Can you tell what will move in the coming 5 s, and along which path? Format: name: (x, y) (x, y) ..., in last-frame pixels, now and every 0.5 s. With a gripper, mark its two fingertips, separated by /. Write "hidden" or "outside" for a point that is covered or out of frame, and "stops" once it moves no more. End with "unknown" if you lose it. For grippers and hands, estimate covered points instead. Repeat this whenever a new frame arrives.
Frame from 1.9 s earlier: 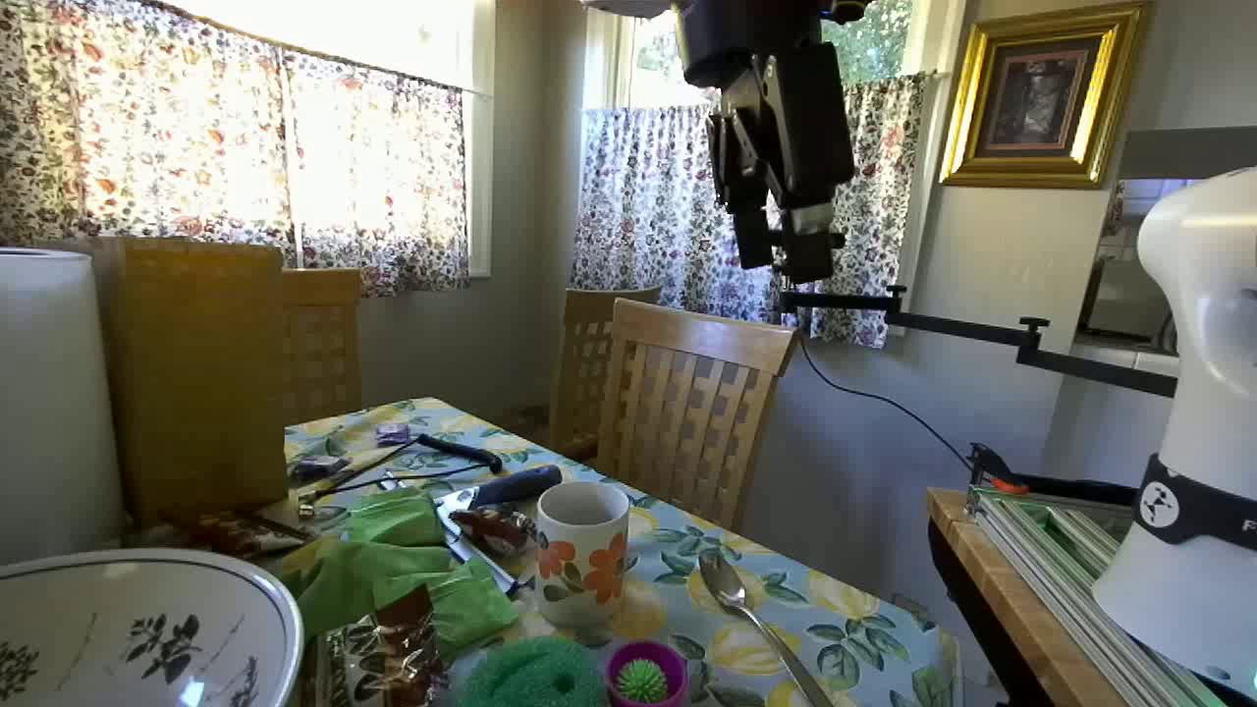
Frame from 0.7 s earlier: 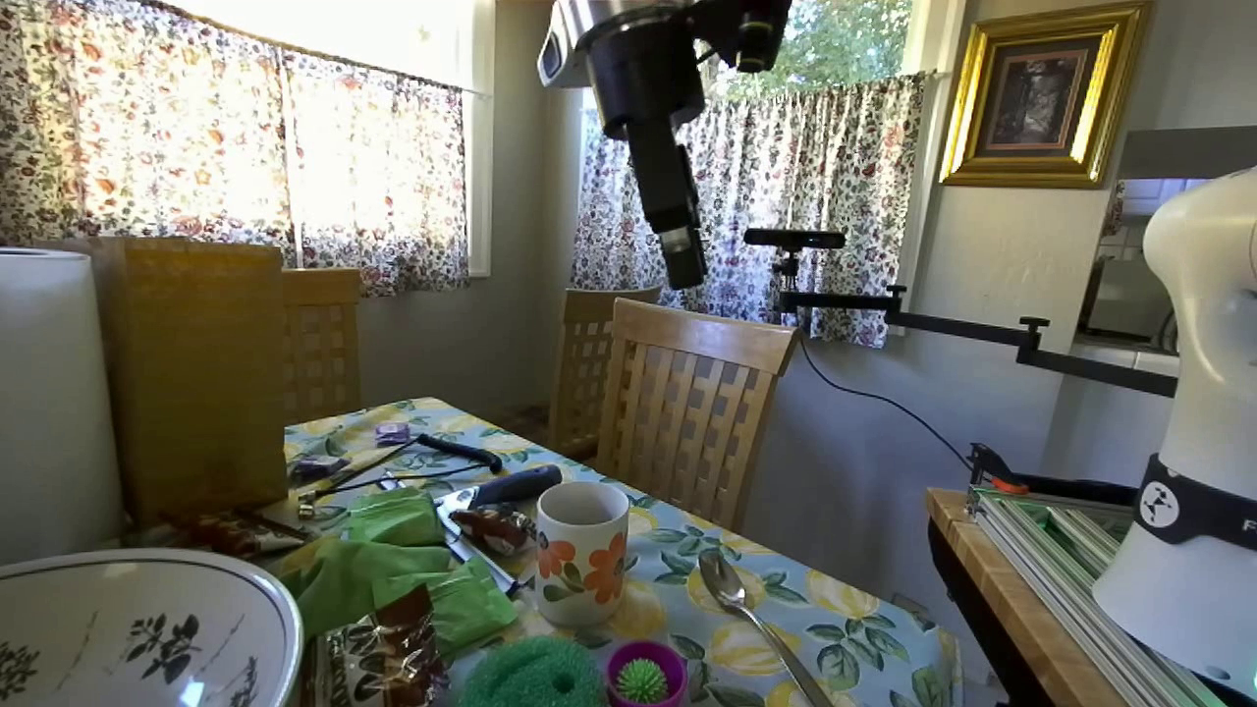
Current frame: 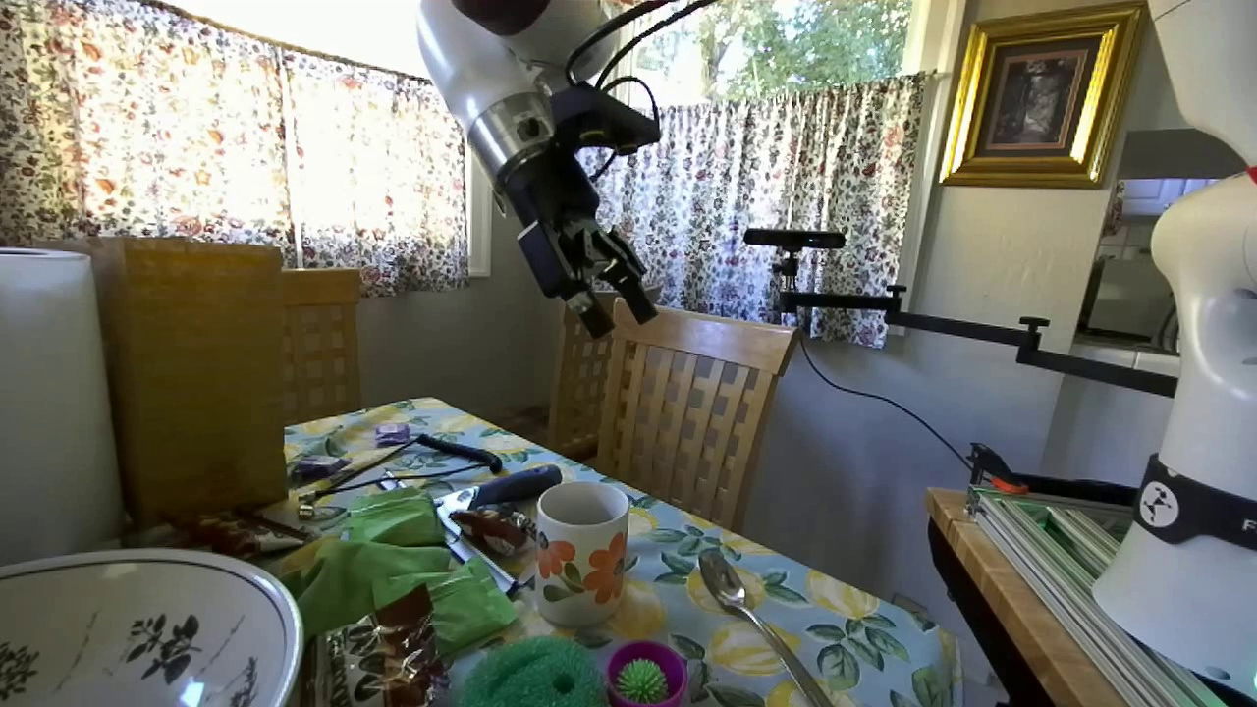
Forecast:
gripper: (648, 321)/(609, 336) (635, 341)/(588, 356) (631, 351)/(582, 367) (630, 355)/(581, 370) (621, 389)/(568, 402) (601, 417)/(546, 425) (607, 438)/(553, 449) (625, 458)/(572, 474) (639, 467)/(587, 487) stops

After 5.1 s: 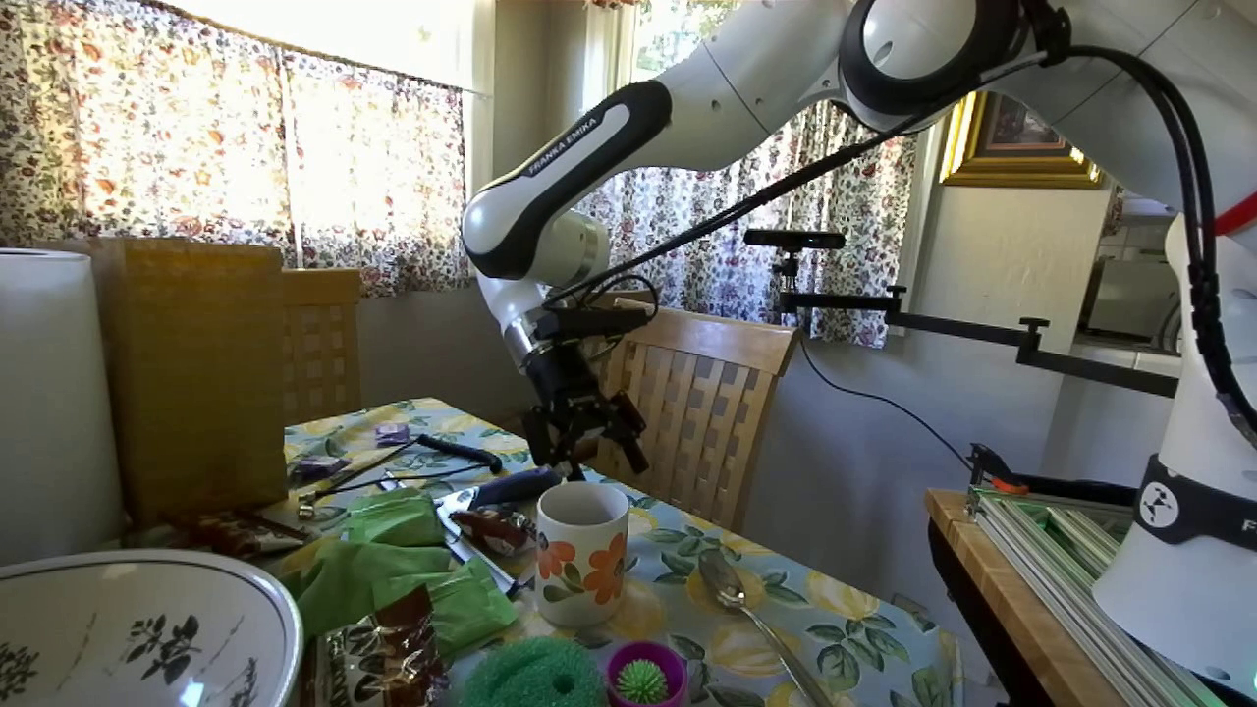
white mug with orange flowers: (581, 554) (582, 553) (583, 552) (585, 550) (585, 550) (587, 550) (589, 550) (589, 548) (591, 548) (584, 535) (570, 527)
gripper: (643, 472)/(589, 494) (654, 484)/(600, 509) (665, 481)/(612, 510) (663, 495)/(623, 518) (662, 501)/(621, 525) (665, 500)/(629, 519) (659, 500)/(629, 514) (661, 504)/(634, 518) (664, 507)/(638, 520) (654, 518)/(646, 522) (643, 516)/(636, 520)

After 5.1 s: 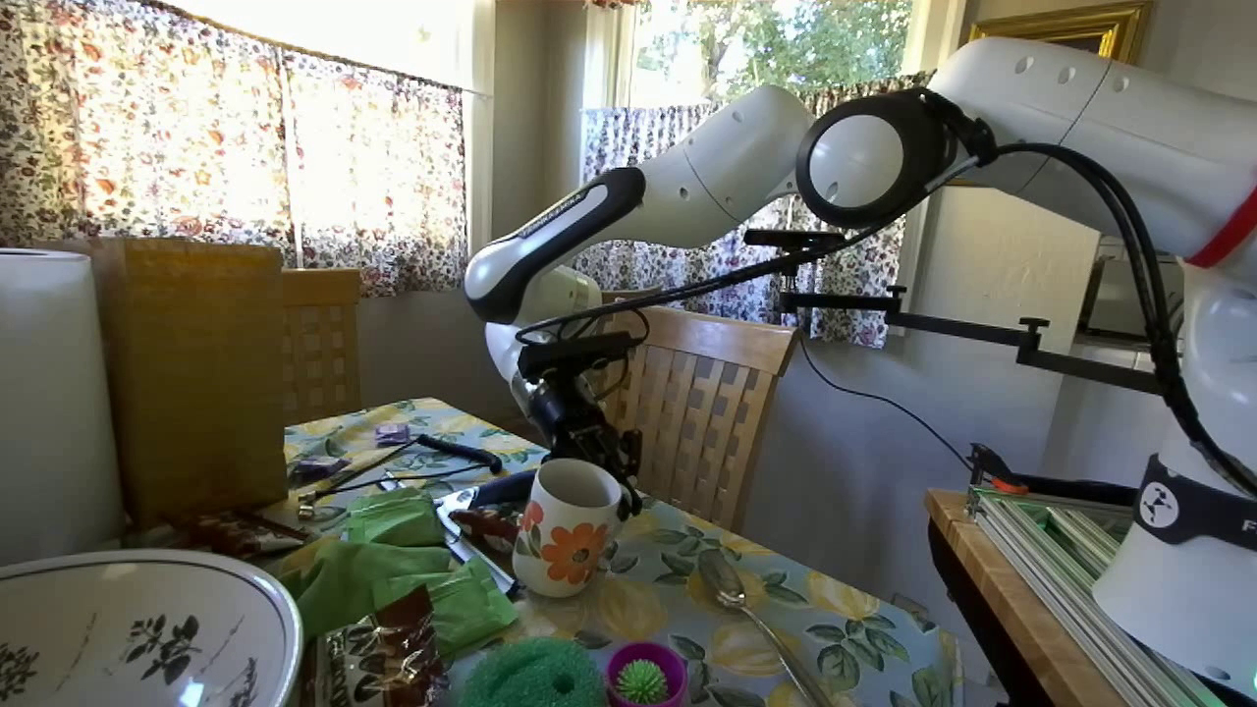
white mug with orange flowers: (568, 526) (533, 467) (534, 460) (537, 457) (553, 460) (623, 500) (638, 513) (638, 515) (634, 525) (597, 532) (544, 538)
gripper: (640, 513)/(632, 517) (609, 460)/(600, 463) (602, 424)/(592, 426) (603, 437)/(593, 440) (642, 455)/(631, 458) (740, 498)/(728, 502) (738, 501)/(726, 505) (738, 501)/(726, 505) (741, 511)/(729, 515) (712, 508)/(698, 514) (666, 511)/(651, 517)

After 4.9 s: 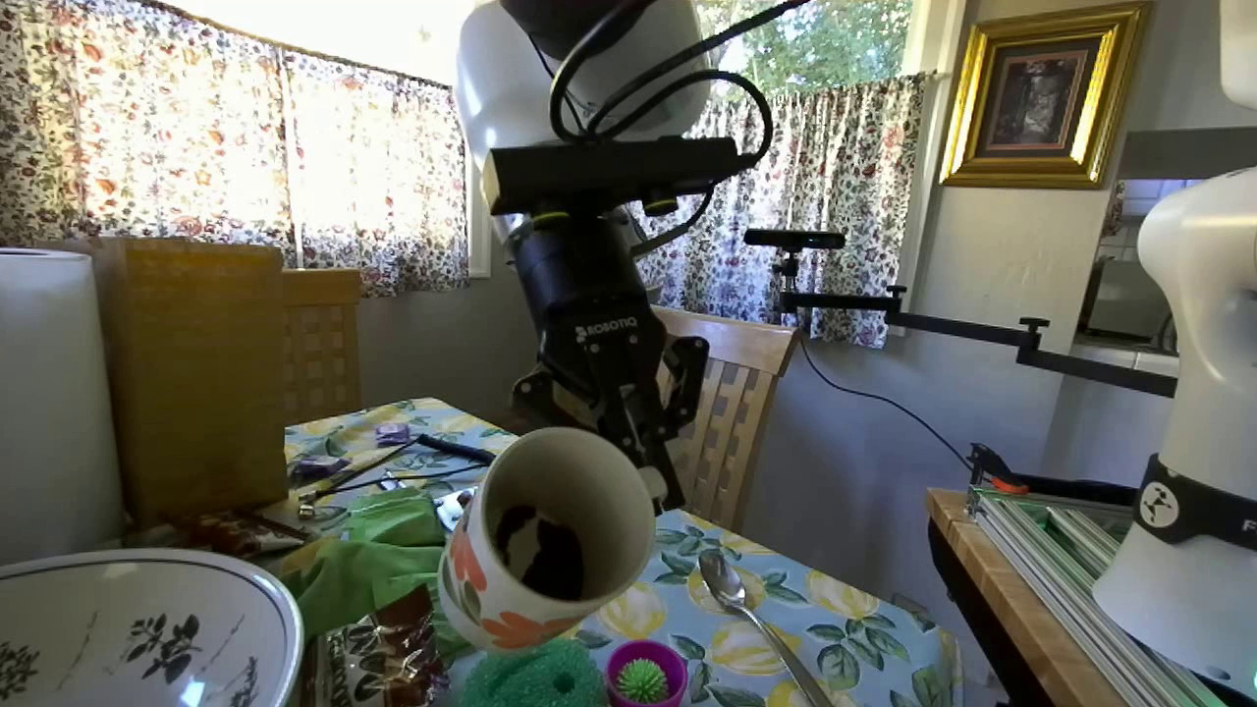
white mug with orange flowers: (548, 538) (516, 538) (485, 538) (457, 541) (449, 555) (447, 572) (436, 589) (383, 620) (320, 632) (254, 645) (206, 672)
gripper: (672, 509)/(657, 515) (630, 513)/(615, 520) (589, 481)/(574, 489) (581, 480)/(567, 488) (566, 477)/(553, 486) (562, 484)/(549, 495) (562, 493)/(549, 503) (518, 511)/(505, 523) (460, 499)/(445, 512) (424, 504)/(408, 518) (371, 508)/(353, 523)

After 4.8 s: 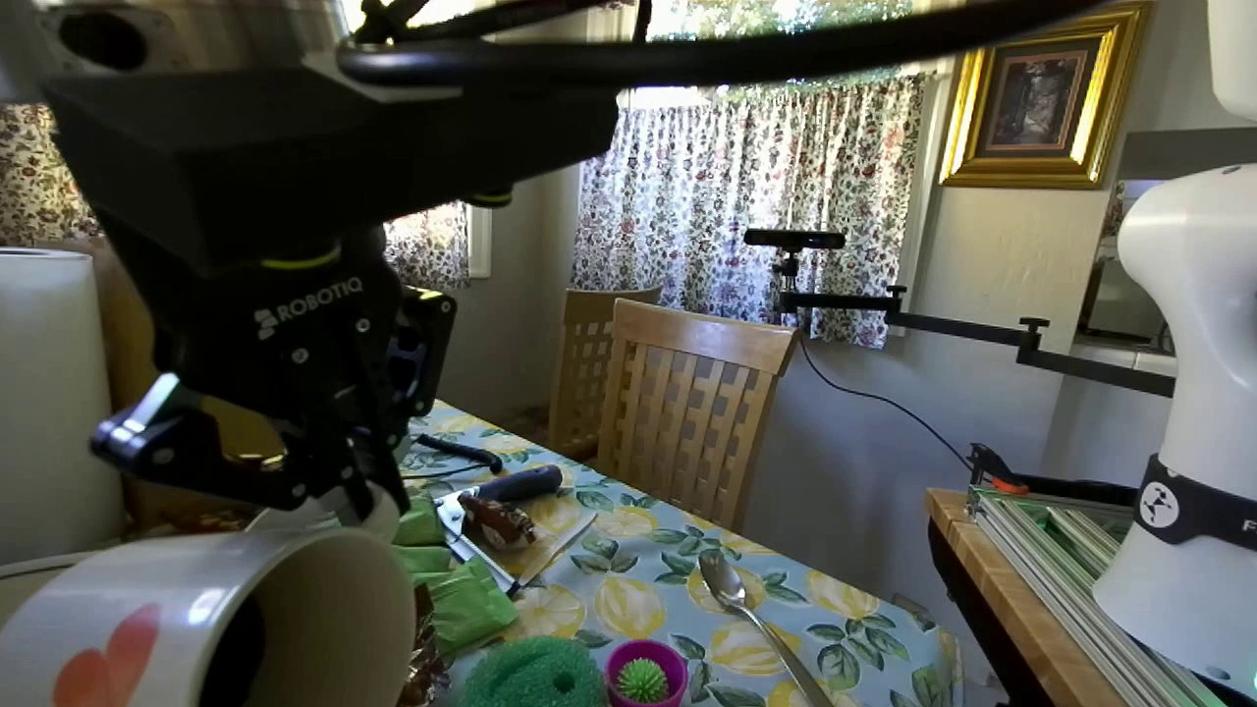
white mug with orange flowers: (210, 662) (199, 688) (213, 700) (184, 690) (188, 690) (201, 682) (204, 665) (160, 680) (153, 697) (191, 705) (217, 705)
gripper: (385, 505)/(367, 520) (371, 526)/(354, 542) (381, 543)/(365, 558) (349, 528)/(333, 543) (352, 531)/(336, 546) (355, 540)/(340, 556) (352, 518)/(338, 532) (310, 531)/(294, 547) (302, 540)/(286, 557) (316, 553)/(302, 571) (325, 547)/(313, 563)

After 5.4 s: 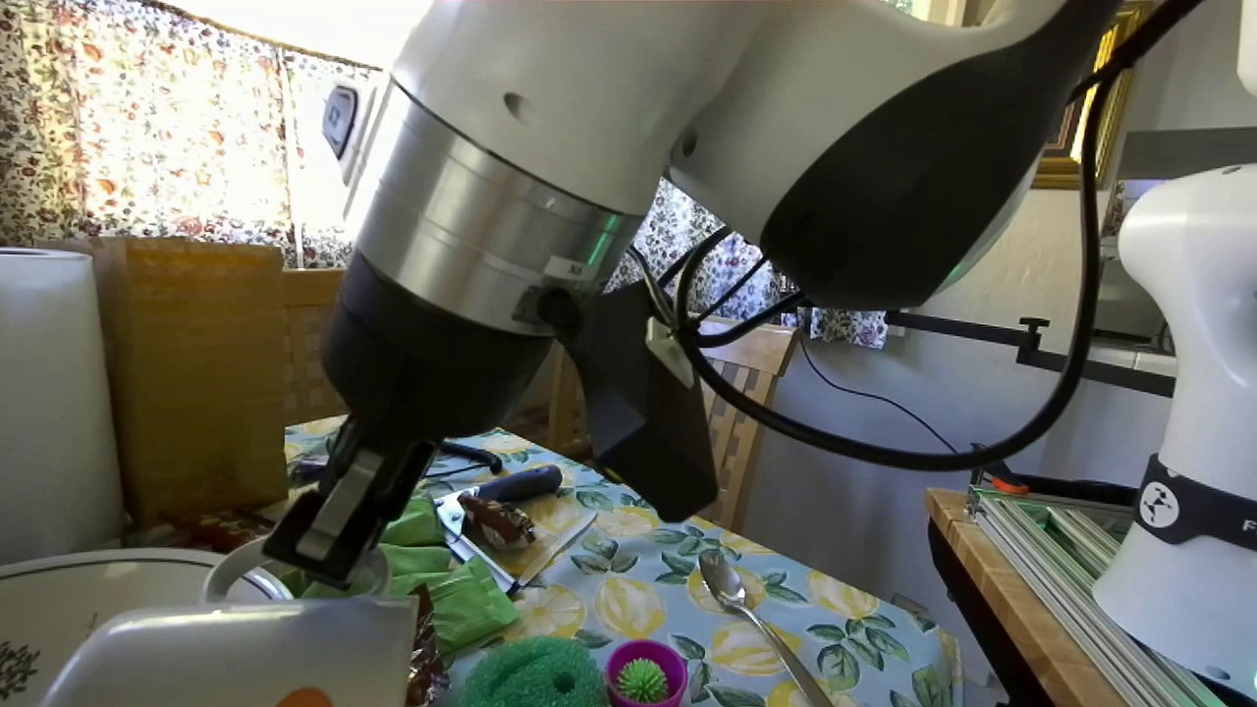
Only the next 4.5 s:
white mug with orange flowers: (236, 703) (239, 705) (209, 705) (189, 705) (171, 705) (150, 705) (124, 705) (91, 705) (80, 700) (59, 654)
gripper: (338, 555)/(327, 572) (340, 566)/(329, 583) (300, 580)/(289, 600) (251, 580)/(240, 601) (221, 598)/(209, 623) (211, 585)/(198, 609) (197, 562)/(183, 586) (174, 525)/(158, 549) (176, 509)/(159, 532) (153, 457)/(134, 480)

